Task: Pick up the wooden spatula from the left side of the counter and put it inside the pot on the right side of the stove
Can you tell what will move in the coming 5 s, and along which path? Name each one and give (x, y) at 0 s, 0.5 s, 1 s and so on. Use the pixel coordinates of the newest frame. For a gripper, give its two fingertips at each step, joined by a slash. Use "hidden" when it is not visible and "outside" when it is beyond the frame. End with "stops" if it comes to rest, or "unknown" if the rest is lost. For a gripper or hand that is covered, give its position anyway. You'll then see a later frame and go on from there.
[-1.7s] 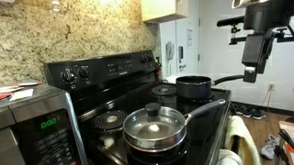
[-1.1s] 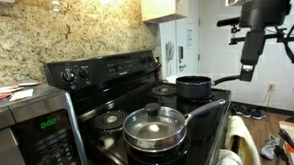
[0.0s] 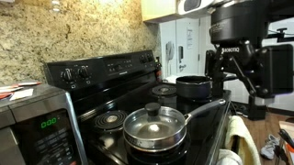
gripper: (218, 98)/(252, 118) (217, 105)/(258, 127) (187, 125)/(230, 158) outside outside outside outside outside outside outside outside

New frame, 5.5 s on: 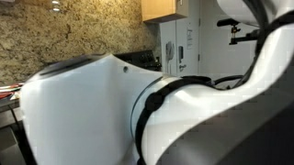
wooden slotted spatula: hidden hidden hidden hidden hidden (154, 162) hidden hidden hidden (178, 124) (189, 110)
gripper: outside outside outside outside outside outside outside outside outside (200, 120)/(209, 127) (226, 92)/(233, 97)

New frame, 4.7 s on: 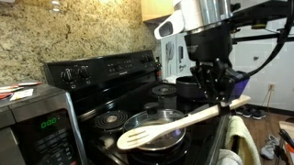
wooden slotted spatula: (178, 124) (194, 103) (189, 95) (182, 87) (175, 79) (172, 72) (181, 69) (187, 69) (188, 71) (189, 74) (192, 77)
gripper: (215, 108)/(223, 113) (226, 94)/(233, 99) (214, 87)/(217, 91) (203, 73)/(202, 76) (188, 73)/(186, 75) (185, 71)/(181, 74) (194, 69)/(189, 71) (196, 69)/(191, 71) (193, 72)/(187, 73) (191, 74)/(185, 74) (195, 75)/(190, 74)

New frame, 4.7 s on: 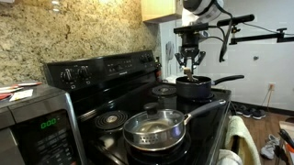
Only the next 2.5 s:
wooden slotted spatula: (190, 76) (193, 78) (195, 80) (195, 82) stops
gripper: (192, 74)/(186, 74) (196, 75)/(191, 75) (197, 81)/(192, 81) (198, 83)/(192, 83) (207, 82)/(192, 81) (206, 68)/(188, 71)

